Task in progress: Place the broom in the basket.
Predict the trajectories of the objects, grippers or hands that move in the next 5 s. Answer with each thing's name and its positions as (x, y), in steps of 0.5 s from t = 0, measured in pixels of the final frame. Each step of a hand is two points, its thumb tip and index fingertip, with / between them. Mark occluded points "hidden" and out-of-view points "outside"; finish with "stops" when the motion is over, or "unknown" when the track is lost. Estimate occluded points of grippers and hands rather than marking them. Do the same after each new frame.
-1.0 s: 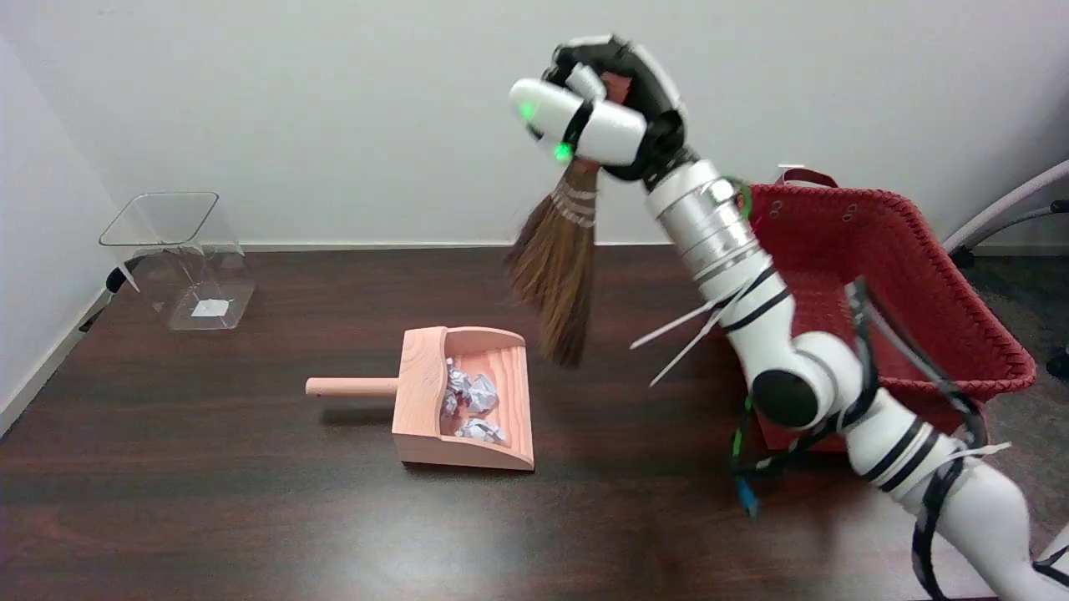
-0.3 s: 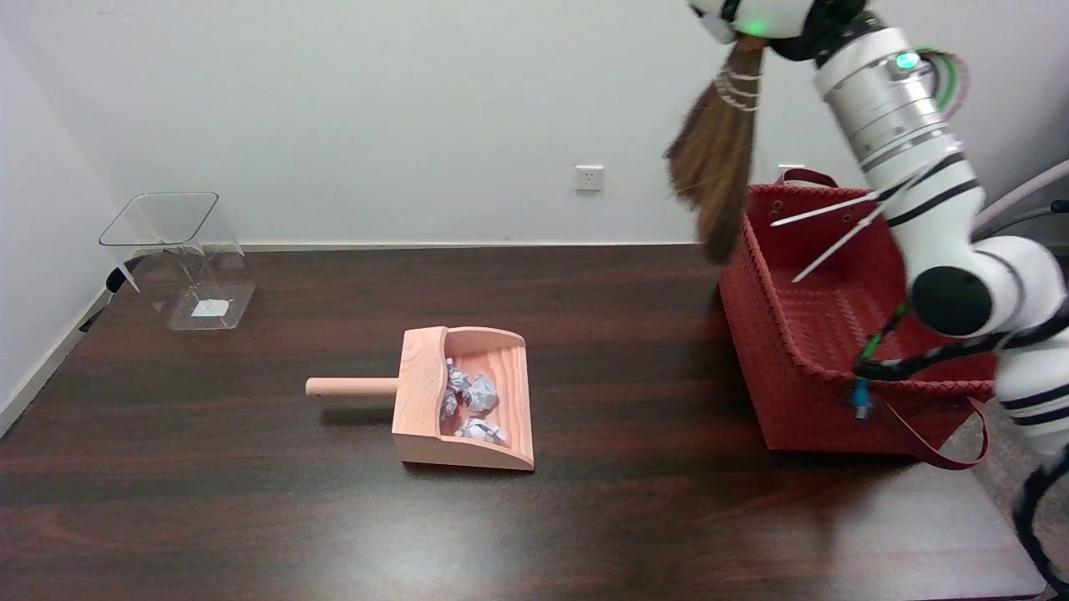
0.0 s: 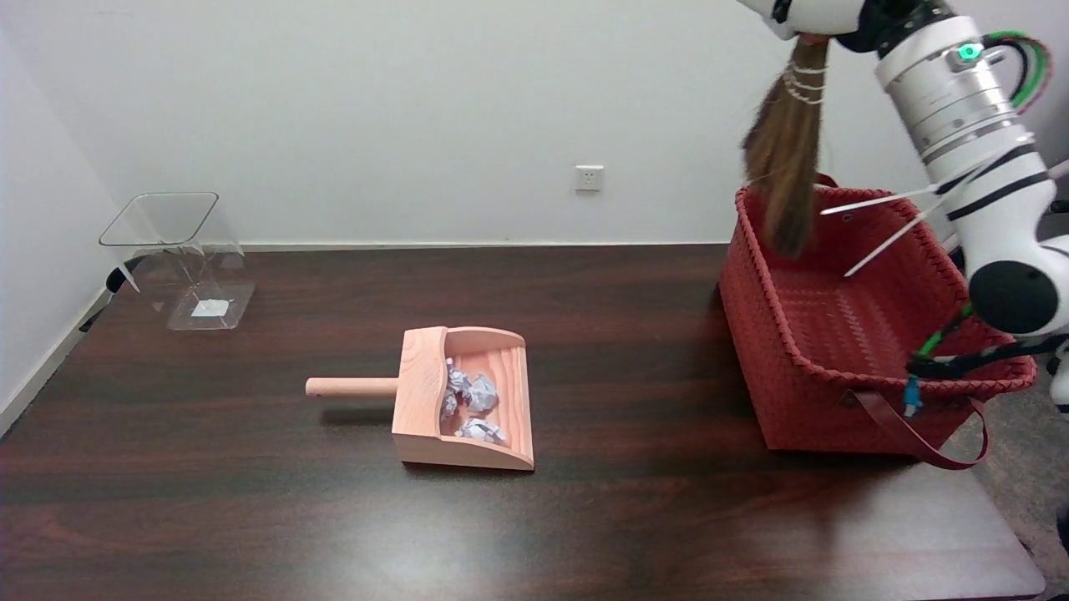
brown straw hand broom: (797, 110) (853, 110) (852, 145) (847, 205) (840, 259) (813, 282) (803, 291) (795, 300) stops
right five-fingered robot hand: outside (767, 2)/(818, 0) (760, 48)/(807, 20) (760, 115)/(805, 87) (762, 167)/(803, 145) (738, 197)/(777, 175) (731, 211)/(764, 190) (727, 226)/(747, 193) (734, 246)/(742, 159) (765, 243)/(798, 101) (820, 202)/(895, 47)

